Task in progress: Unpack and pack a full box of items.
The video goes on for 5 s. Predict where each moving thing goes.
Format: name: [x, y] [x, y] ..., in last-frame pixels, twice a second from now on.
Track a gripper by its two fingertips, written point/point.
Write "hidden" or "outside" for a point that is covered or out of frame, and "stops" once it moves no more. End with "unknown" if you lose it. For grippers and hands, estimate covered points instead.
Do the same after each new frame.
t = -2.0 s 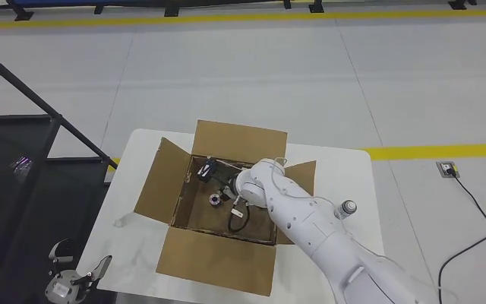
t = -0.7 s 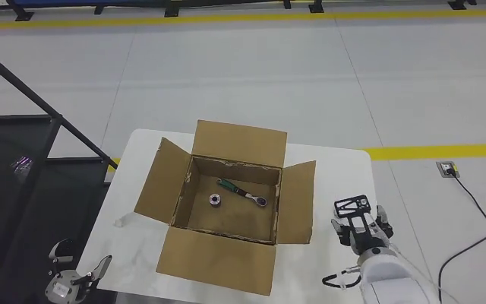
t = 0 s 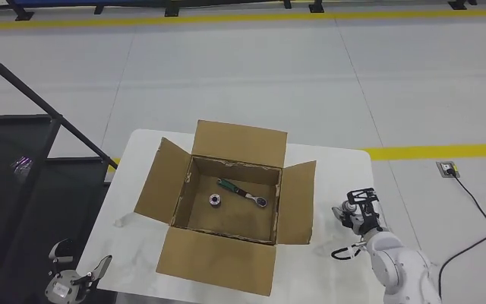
blue spray can: [345, 210] [350, 207] [287, 179] [245, 176] [240, 202] [244, 209] [249, 214] [254, 217] stops
robot's left gripper: [63, 240]/[111, 259] [63, 240]/[111, 259] [63, 240]/[111, 259] [63, 240]/[111, 259] [63, 240]/[111, 259] [63, 240]/[111, 259] [63, 240]/[111, 258] [67, 231]/[115, 249] [75, 224]/[122, 242] [118, 203]/[155, 228] [155, 204]/[185, 242]
robot's right gripper: [330, 209]/[368, 203] [344, 198]/[356, 195] [318, 147]/[335, 139] [215, 180]/[220, 167] [214, 205]/[217, 193] [219, 212]/[224, 195] [215, 216]/[225, 185] [212, 204]/[230, 166] [213, 207]/[239, 159] [233, 198]/[268, 147] [263, 205]/[294, 161]

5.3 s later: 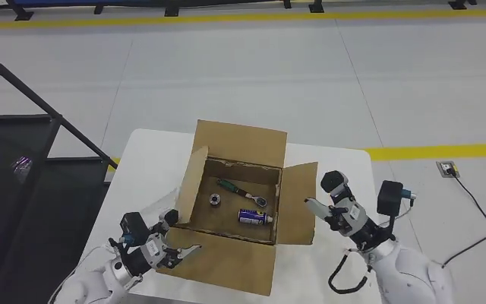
cardboard box: [232, 204] [230, 204] [228, 205] [227, 206] [227, 206] [227, 206] [227, 201] [227, 195] [228, 192] [228, 201] [228, 201]
robot's left gripper: [174, 209]/[201, 250] [186, 209]/[211, 249] [190, 203]/[214, 235] [181, 194]/[202, 217] [137, 226]/[153, 255] [167, 258]/[171, 288] [175, 262]/[167, 299] [170, 238]/[150, 268] [177, 221]/[164, 242] [188, 210]/[194, 233] [195, 204]/[208, 227]
robot's right gripper: [305, 203]/[327, 173] [305, 210]/[314, 192] [281, 196]/[286, 180] [250, 190]/[259, 182] [244, 194]/[256, 182] [246, 187]/[258, 172] [272, 145]/[289, 144] [279, 135]/[288, 144] [287, 135]/[281, 140] [276, 159]/[271, 160] [258, 173]/[266, 180]

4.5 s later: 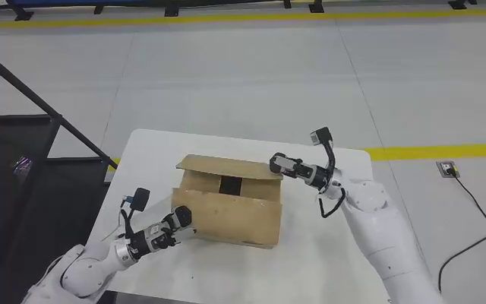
clear tape strip: [151, 209] [151, 209] [151, 209] [151, 209] [151, 209] [152, 206] [155, 193] stops
robot's left gripper: [188, 210]/[194, 233] [195, 204]/[208, 227] [193, 198]/[205, 222] [136, 201]/[152, 215] [136, 208]/[150, 216] [150, 223]/[154, 212] [154, 207]/[152, 190] [156, 202]/[152, 187] [163, 194]/[157, 177] [164, 195]/[161, 179] [148, 210]/[148, 196]
robot's right gripper: [276, 159]/[271, 160] [258, 173]/[266, 180] [258, 184]/[265, 193] stops

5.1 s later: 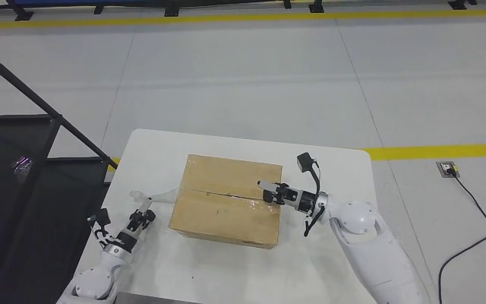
clear tape strip: [154, 197] [154, 195] [139, 186] [129, 175] [151, 168] [171, 164] [187, 167] [203, 170] [217, 172] [219, 171] [209, 177]
robot's left gripper: [148, 211]/[149, 198] [163, 195]/[160, 180] [140, 179]/[136, 174] [145, 170]/[151, 171] [169, 168]/[186, 178] [185, 168]/[216, 182] [202, 170]/[237, 186] [212, 173]/[247, 191] [219, 176]/[254, 197] [220, 174]/[257, 199] [207, 167]/[251, 195]
robot's right gripper: [259, 182]/[266, 191] [259, 182]/[265, 191] [259, 182]/[265, 191] [260, 185]/[266, 192] [268, 188]/[271, 193] [276, 193]/[277, 197] [280, 195]/[280, 199] [283, 196]/[282, 201] [285, 196]/[284, 201] [287, 194]/[286, 198] [295, 186]/[293, 181]

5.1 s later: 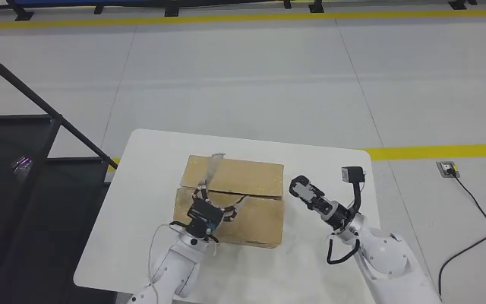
clear tape strip: [207, 179] [208, 185] [211, 186] [213, 187] [214, 187] [216, 185] [218, 183] stops
robot's left gripper: [204, 169]/[250, 197] [201, 172]/[245, 198] [204, 175]/[248, 202] [206, 177]/[249, 205] [206, 176]/[248, 204] [198, 174]/[242, 200] [173, 174]/[222, 199] [119, 173]/[156, 180] [130, 175]/[160, 181] [130, 174]/[159, 181] [152, 172]/[182, 182]
robot's right gripper: [295, 186]/[293, 181] [291, 191]/[290, 179] [250, 222]/[267, 179] [217, 202]/[252, 159] [223, 172]/[228, 167] [237, 162]/[238, 162] [243, 160]/[244, 160] [245, 153]/[245, 152] [248, 147]/[248, 146] [245, 153]/[246, 152] [243, 152]/[243, 152]

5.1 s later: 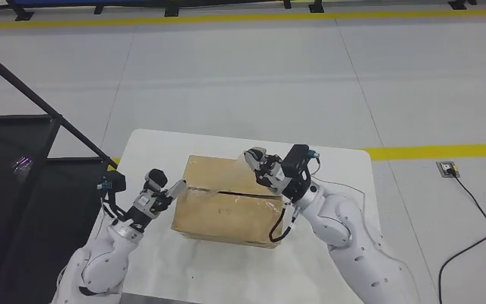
clear tape strip: [216, 180] [217, 182] [218, 181] [219, 184] [222, 188] [224, 192] [225, 194] stops
robot's left gripper: [159, 171]/[185, 183] [191, 174]/[184, 167] [202, 183]/[204, 176] [203, 184]/[205, 175] [204, 185]/[206, 176] [204, 184]/[206, 177] [199, 182]/[195, 176] [147, 180]/[133, 180] [147, 194]/[140, 192] [158, 194]/[152, 194] [158, 193]/[152, 193]
robot's right gripper: [244, 153]/[244, 153] [245, 155]/[245, 154] [245, 154]/[246, 154] [239, 167]/[258, 145] [261, 174]/[292, 143] [235, 187]/[253, 160] [228, 185]/[228, 184] [212, 190]/[212, 190] [207, 190]/[208, 190] [215, 195]/[215, 195] [237, 194]/[237, 194]

